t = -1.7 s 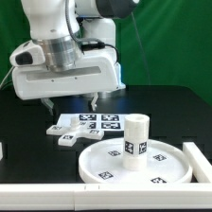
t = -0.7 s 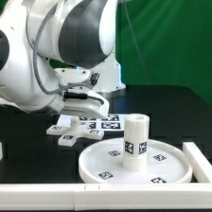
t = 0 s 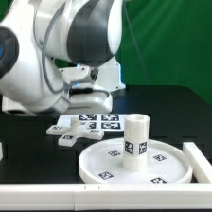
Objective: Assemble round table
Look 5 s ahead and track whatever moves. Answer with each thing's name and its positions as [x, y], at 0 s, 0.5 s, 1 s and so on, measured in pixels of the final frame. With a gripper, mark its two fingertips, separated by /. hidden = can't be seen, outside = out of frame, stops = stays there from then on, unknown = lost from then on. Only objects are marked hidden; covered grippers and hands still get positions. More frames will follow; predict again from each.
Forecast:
white cross-shaped table base: [75, 131] [75, 131] [74, 131] [70, 130] [64, 123] [58, 114] [51, 108] [45, 105] [34, 112] [22, 124] [16, 133]
gripper: [58, 116]/[86, 115] [59, 118]/[85, 121] [59, 122]/[85, 125] [62, 123]/[80, 126] [65, 123]/[74, 124] [52, 102]/[62, 102] [49, 106]/[59, 106] [42, 100]/[53, 100] [35, 111]/[48, 111] [8, 118]/[22, 120] [10, 135]/[25, 138]

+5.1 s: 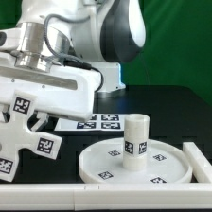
white cross-shaped table base: [14, 135] [22, 141] [29, 147] [32, 152] [32, 154] [41, 159] [44, 161] [45, 162] stops
gripper: [10, 138]/[25, 140] [11, 141]/[26, 144] [28, 145]/[42, 147] [27, 158]/[41, 160] [16, 157]/[48, 163] [15, 152]/[53, 160] [27, 139]/[63, 144] [30, 132]/[66, 134] [26, 127]/[64, 126] [30, 128]/[67, 126] [39, 133]/[78, 131]

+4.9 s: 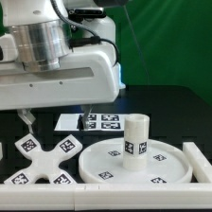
white cross-shaped table base: [45, 162] [45, 162] [45, 162] [45, 162] [45, 162] [44, 162] [45, 163] [48, 150] [54, 129] [69, 112] [95, 99]
gripper: [39, 133]/[79, 131] [27, 137]/[67, 135] [25, 147]/[67, 145] [19, 159]/[60, 157] [22, 162]/[62, 160] [27, 164]/[66, 163] [31, 166]/[62, 165] [33, 165]/[59, 165] [45, 120]/[73, 118] [46, 117]/[74, 117] [98, 89]/[125, 87]

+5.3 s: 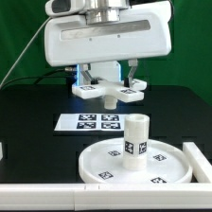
white cross-shaped table base: [110, 91] [122, 98] [134, 105] [136, 108] [137, 110] stops
gripper: [98, 91]/[125, 89] [125, 98]/[152, 96] [124, 104]/[150, 102] [124, 110]/[150, 109] [124, 110]/[150, 109] [129, 110]/[145, 110] [132, 110]/[142, 110] [132, 99]/[152, 100] [125, 92]/[157, 90] [119, 96]/[157, 94] [117, 103]/[154, 99]

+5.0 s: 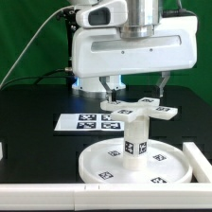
gripper: [117, 103]/[154, 99] [120, 112]/[156, 109] [125, 112]/[151, 110] [124, 111]/[149, 112] [130, 110]/[148, 114] [134, 111]/[141, 115] [137, 111]/[138, 116] [135, 93]/[153, 96] [125, 95]/[158, 96] [112, 97]/[151, 95] [121, 106]/[160, 104]

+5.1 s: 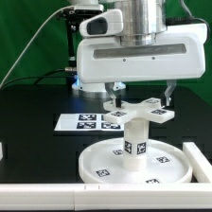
gripper: [121, 106]/[160, 105] [117, 107]/[156, 105] [123, 107]/[162, 104] [120, 103]/[156, 99] [117, 110]/[153, 105] [121, 112]/[150, 108] [124, 111]/[150, 111] [129, 109]/[147, 114] [127, 107]/[149, 113] [123, 94]/[162, 94] [124, 99]/[162, 96]

